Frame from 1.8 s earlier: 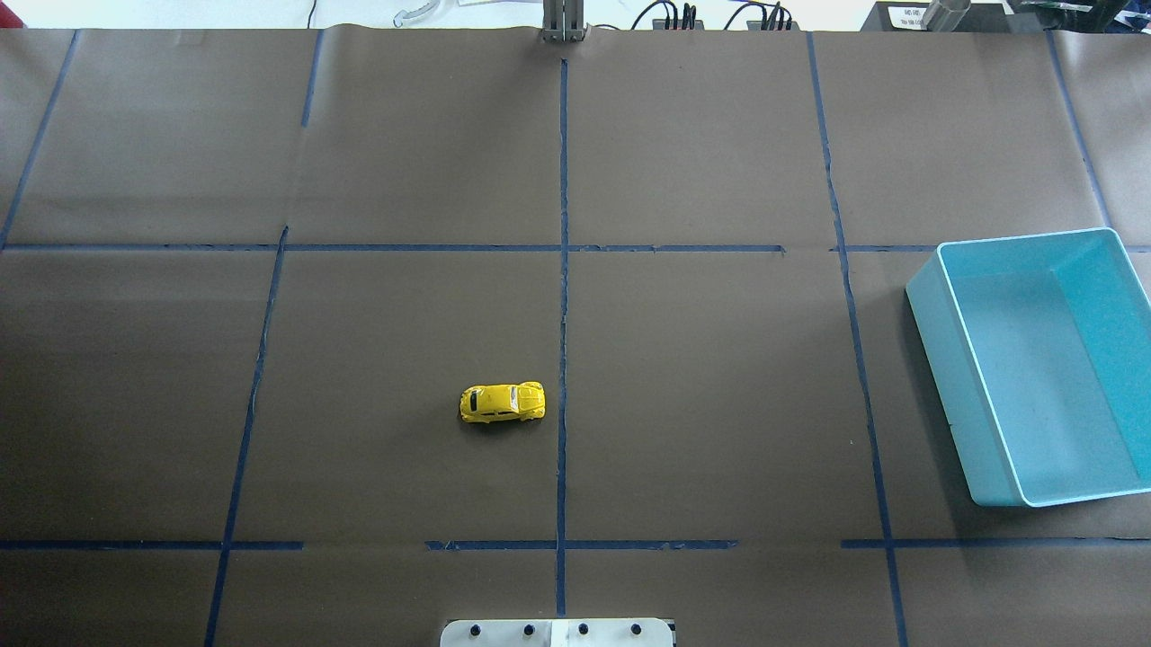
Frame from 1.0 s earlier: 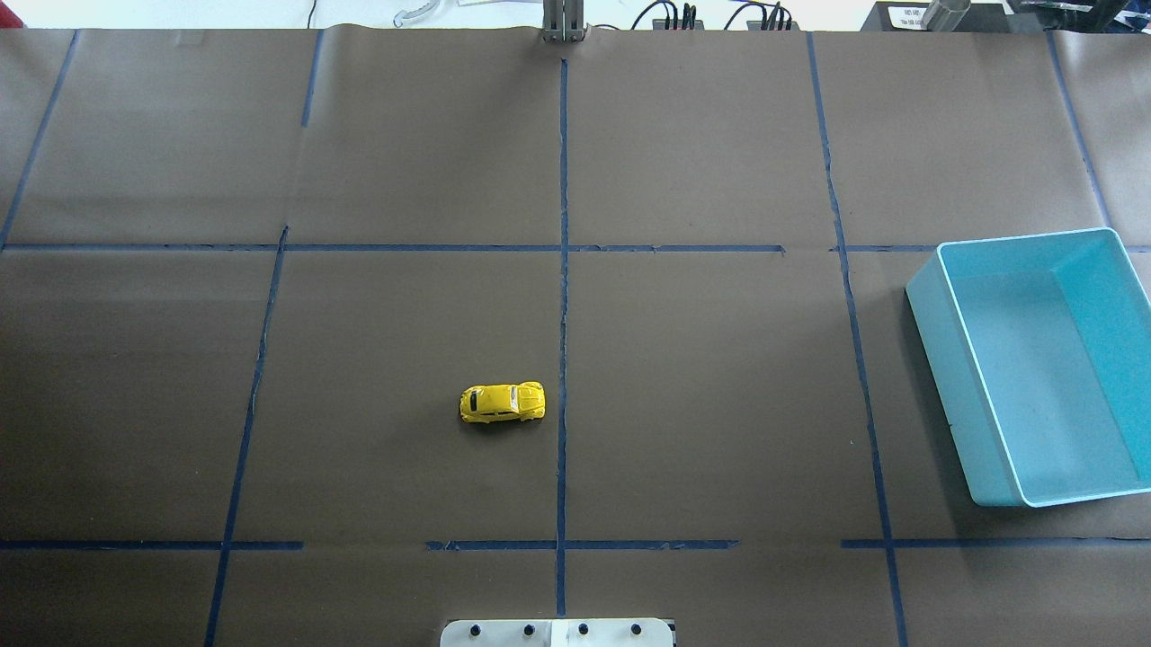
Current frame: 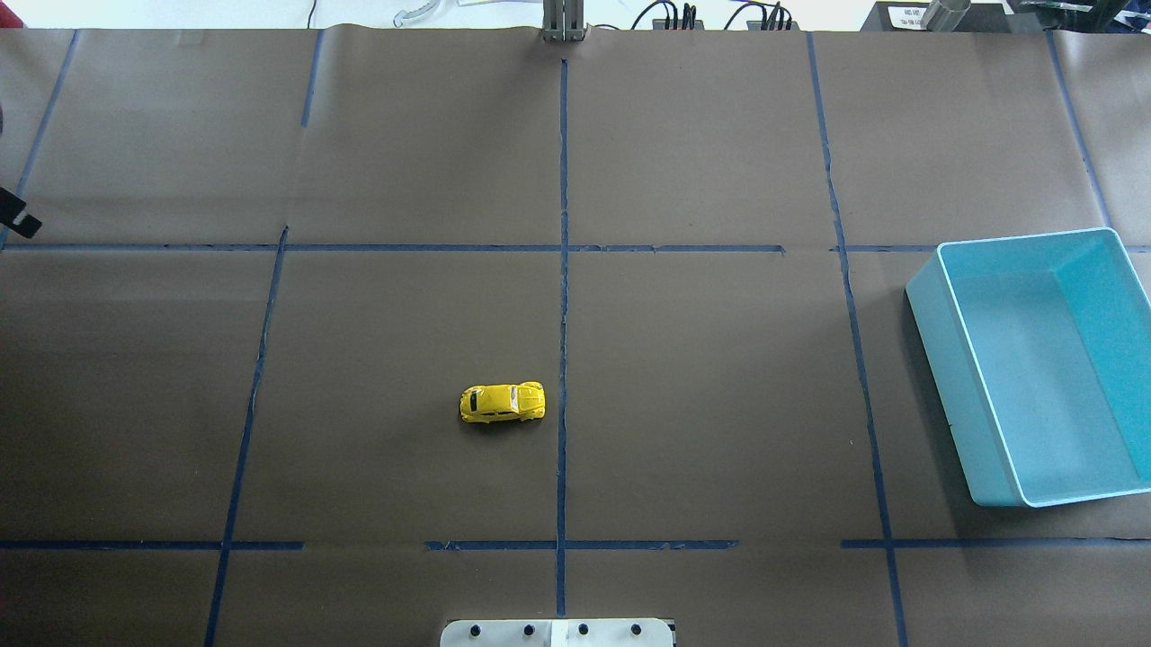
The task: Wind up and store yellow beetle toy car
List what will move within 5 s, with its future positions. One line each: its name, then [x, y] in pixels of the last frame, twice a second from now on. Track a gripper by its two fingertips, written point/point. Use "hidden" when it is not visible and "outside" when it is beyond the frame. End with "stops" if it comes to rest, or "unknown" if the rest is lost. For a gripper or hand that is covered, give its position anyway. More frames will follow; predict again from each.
yellow beetle toy car: [502, 403] [502, 403] [502, 403] [502, 403] [502, 403] [502, 403] [502, 403] [502, 403] [502, 403] [504, 398] [515, 380]
robot's left gripper: outside/[30, 228] [174, 226]/[216, 265] [321, 272]/[352, 325] [460, 318]/[486, 380] [535, 347]/[562, 415] [529, 327]/[532, 400] [524, 333]/[521, 402] [529, 358]/[528, 424] [525, 371]/[523, 433] [523, 384]/[521, 419] [538, 353]/[537, 389]

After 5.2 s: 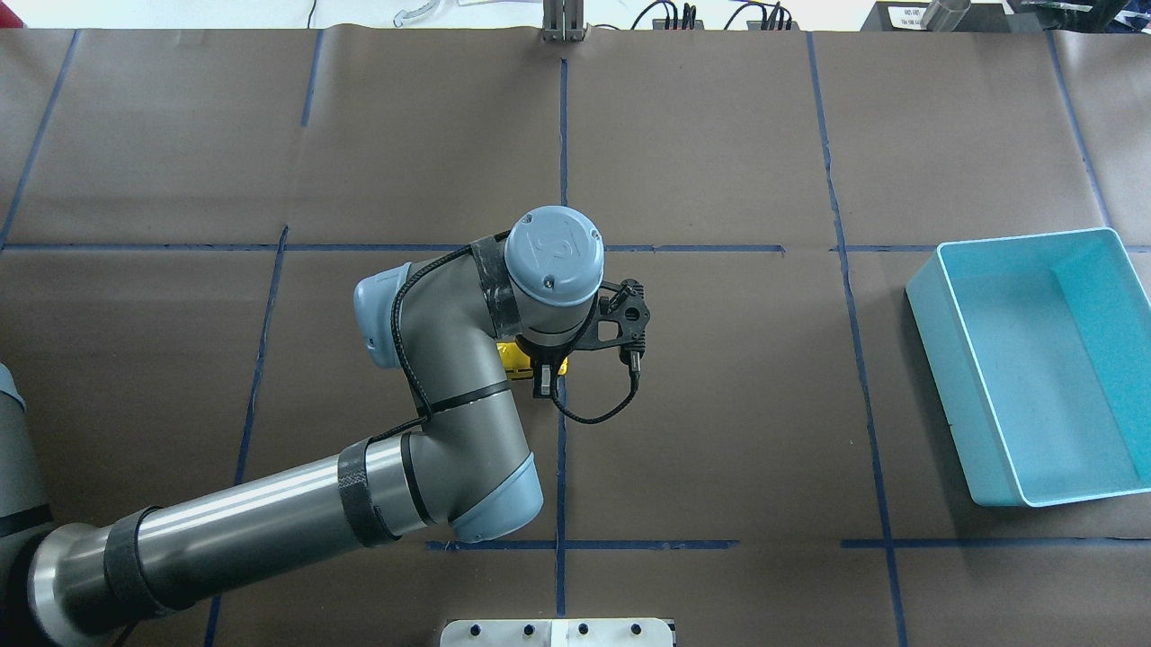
yellow beetle toy car: [527, 359] [552, 342] [561, 341] [568, 343] [568, 343] [567, 343] [554, 346] [532, 349] [506, 353] [487, 358] [484, 367]
robot's left gripper: [546, 337]/[545, 373] [570, 323]/[569, 357] [584, 324]/[583, 358] [586, 324]/[585, 357] [586, 323]/[585, 357] [585, 323]/[584, 357] [576, 326]/[574, 360] [557, 329]/[555, 363] [531, 335]/[529, 368] [497, 342]/[494, 376] [474, 350]/[470, 384]

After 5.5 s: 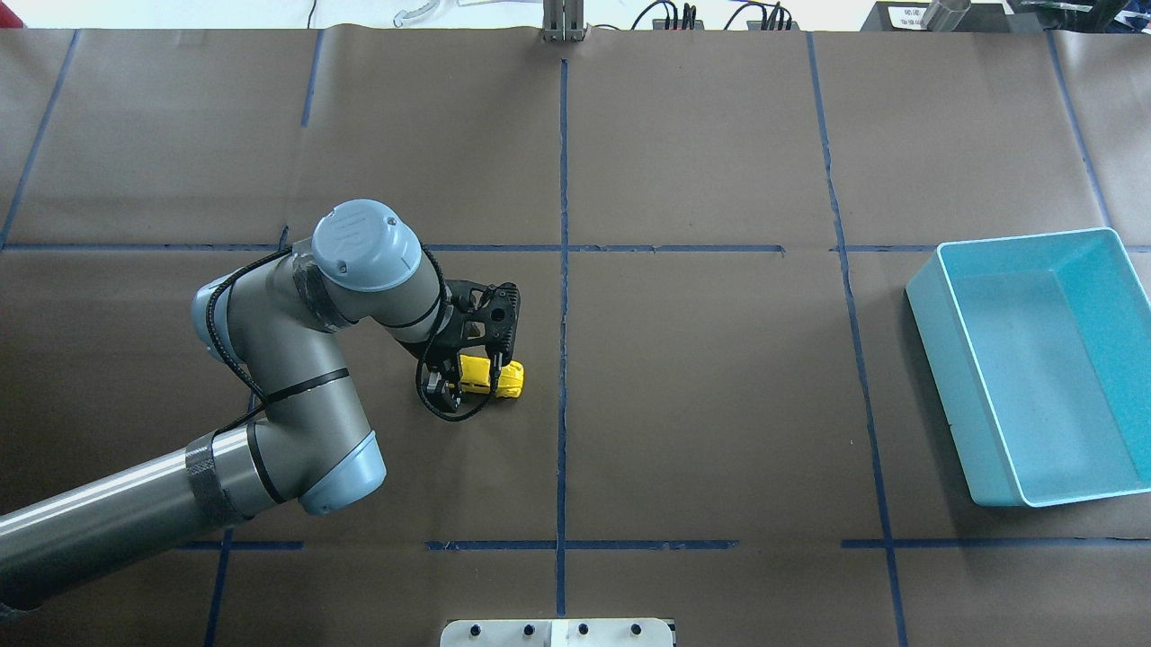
yellow beetle toy car: [482, 376] [694, 409] [906, 442] stops
robot's left gripper: [472, 339]/[462, 394] [470, 332]/[458, 395] [470, 332]/[458, 394] [461, 319]/[451, 382] [395, 264]/[393, 328] [287, 179]/[299, 240] [131, 150]/[157, 208] outside outside outside outside
robot's right gripper: outside outside outside outside outside outside outside [1038, 377]/[1077, 322] [984, 431]/[988, 356] [936, 473]/[921, 398] [910, 471]/[886, 400]

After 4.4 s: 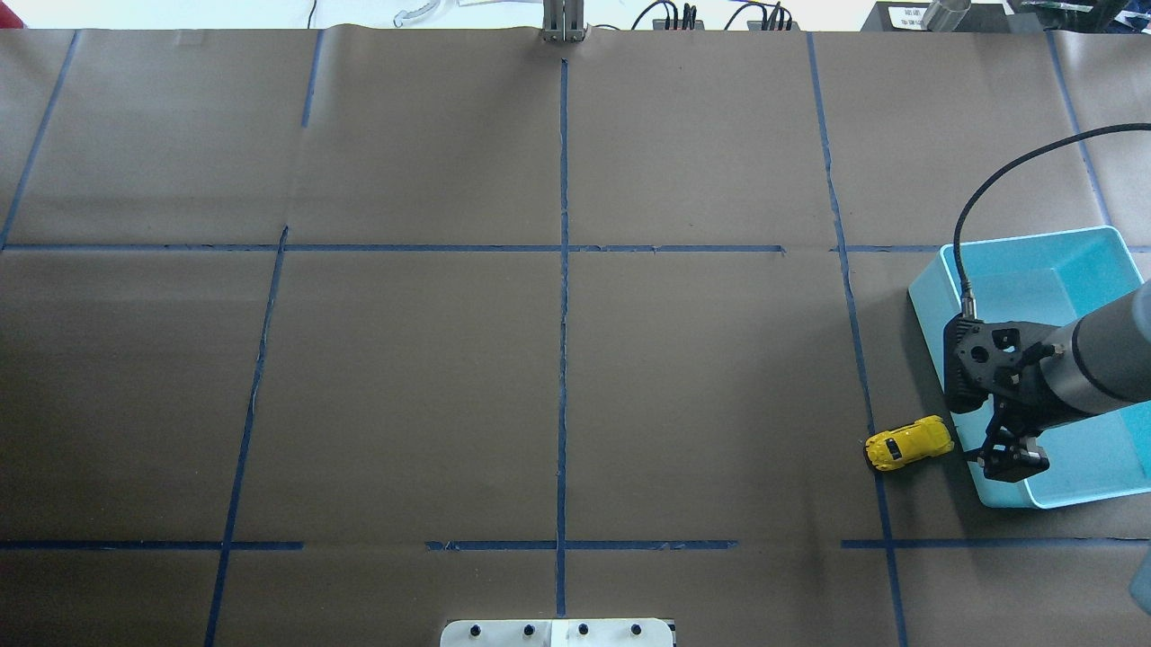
yellow beetle toy car: [908, 442] [908, 442] [908, 442] [908, 442] [908, 442] [909, 440] [909, 436] [910, 432] [1014, 393] [1077, 380] [1076, 376]
robot's right gripper: [945, 470]/[935, 394] [915, 471]/[894, 399] [913, 473]/[885, 404] [921, 468]/[890, 401] [920, 473]/[888, 408] [917, 473]/[888, 412] [907, 459]/[892, 428] [906, 452]/[891, 419] [999, 406]/[985, 368] [1083, 400]/[1068, 365] [1087, 398]/[1073, 365]

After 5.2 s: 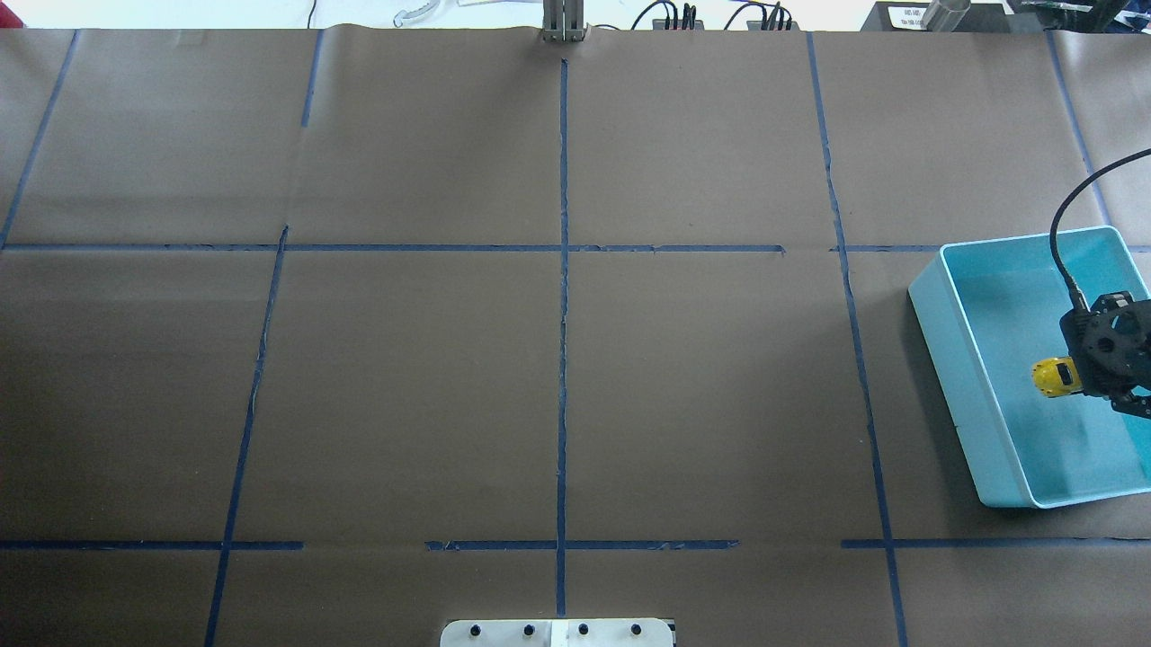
yellow beetle toy car: [1075, 374] [1052, 375] [1037, 376] [1026, 371] stops
robot's right gripper: [1076, 394]/[1062, 361] [1043, 392]/[1029, 361] [1031, 389]/[1017, 359] [1021, 385]/[1009, 355] [1021, 387]/[1008, 354] [1033, 402]/[1006, 337] [1117, 399]/[1097, 326] outside outside outside outside

